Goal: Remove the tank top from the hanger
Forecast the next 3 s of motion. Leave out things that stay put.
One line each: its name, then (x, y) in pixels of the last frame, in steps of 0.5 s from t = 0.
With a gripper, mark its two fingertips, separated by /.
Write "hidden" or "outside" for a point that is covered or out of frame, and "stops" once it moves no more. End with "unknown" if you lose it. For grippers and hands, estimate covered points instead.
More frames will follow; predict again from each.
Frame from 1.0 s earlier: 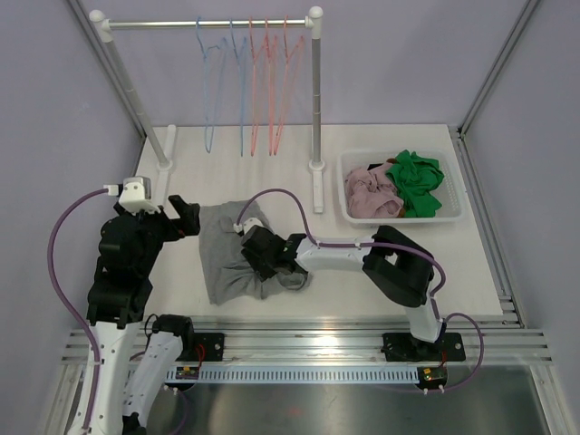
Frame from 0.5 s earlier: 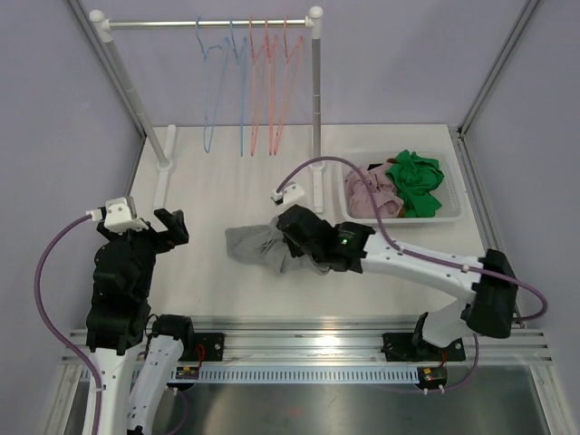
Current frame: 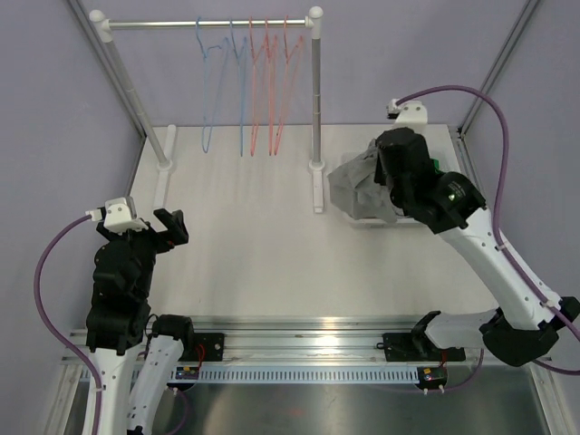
grey tank top: (367, 186) (397, 188) stops
robot's left gripper: (143, 219)/(179, 210) (143, 219)/(179, 210) (142, 219)/(178, 210) (142, 219)/(178, 210) (139, 223)/(175, 213) (126, 236)/(166, 228) (135, 247)/(175, 243)
robot's right gripper: (386, 159)/(388, 159) (413, 172)/(414, 172) (392, 193)/(401, 194) (384, 176)/(414, 180) (398, 179)/(434, 186) (418, 225)/(457, 230) (427, 237)/(467, 242)

